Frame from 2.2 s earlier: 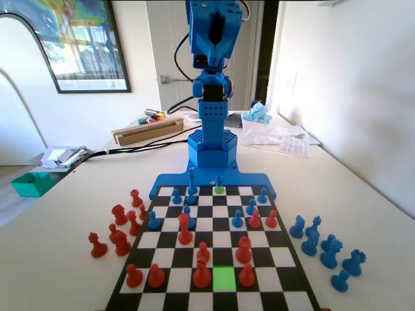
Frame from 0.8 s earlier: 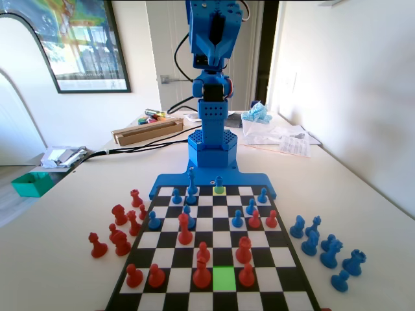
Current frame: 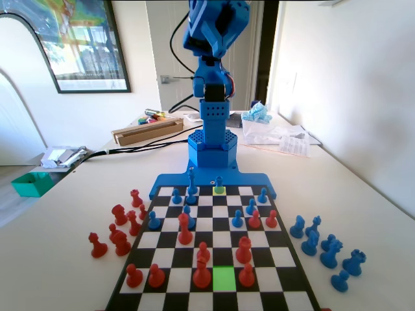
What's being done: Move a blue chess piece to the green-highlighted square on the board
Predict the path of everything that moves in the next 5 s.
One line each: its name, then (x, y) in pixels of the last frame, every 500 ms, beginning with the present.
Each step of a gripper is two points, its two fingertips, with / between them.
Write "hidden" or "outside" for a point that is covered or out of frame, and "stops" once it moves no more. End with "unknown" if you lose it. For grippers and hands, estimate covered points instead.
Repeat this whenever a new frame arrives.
gripper: (217, 72)/(217, 72) (220, 96)/(220, 96) (226, 130)/(226, 129) (225, 164)/(226, 160) (221, 181)/(222, 175) (220, 190)/(222, 184) (221, 193)/(222, 186) (221, 195)/(222, 189) (221, 197)/(222, 191) (220, 198)/(221, 194) (221, 200)/(221, 198)

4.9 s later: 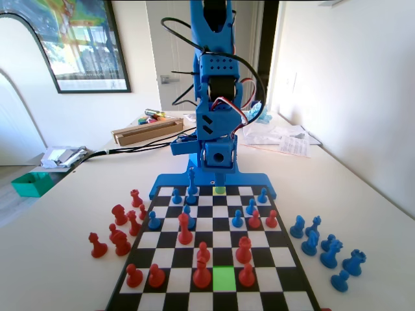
blue rook chess piece: (220, 186) (221, 182) (223, 193) (225, 203) (225, 221) (225, 243) (227, 257) (228, 265) (226, 270) (224, 274) (224, 274)
gripper: (221, 199)/(221, 197) (221, 196)/(222, 194) (226, 197)/(228, 195) (222, 214)/(225, 212) (223, 244)/(227, 242) (218, 268)/(223, 267) (222, 281)/(227, 280) (222, 288)/(227, 286) (217, 295)/(222, 293) (218, 299)/(230, 296) (219, 299)/(234, 295)

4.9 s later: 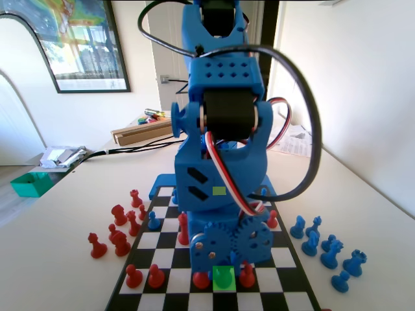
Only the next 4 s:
gripper: (218, 299)/(233, 295) (219, 289)/(234, 285) (220, 235)/(227, 234) (231, 112)/(233, 112) (213, 64)/(213, 64) (207, 84)/(207, 84) (202, 86)/(202, 86) (209, 79)/(209, 79) (209, 79)/(209, 79)

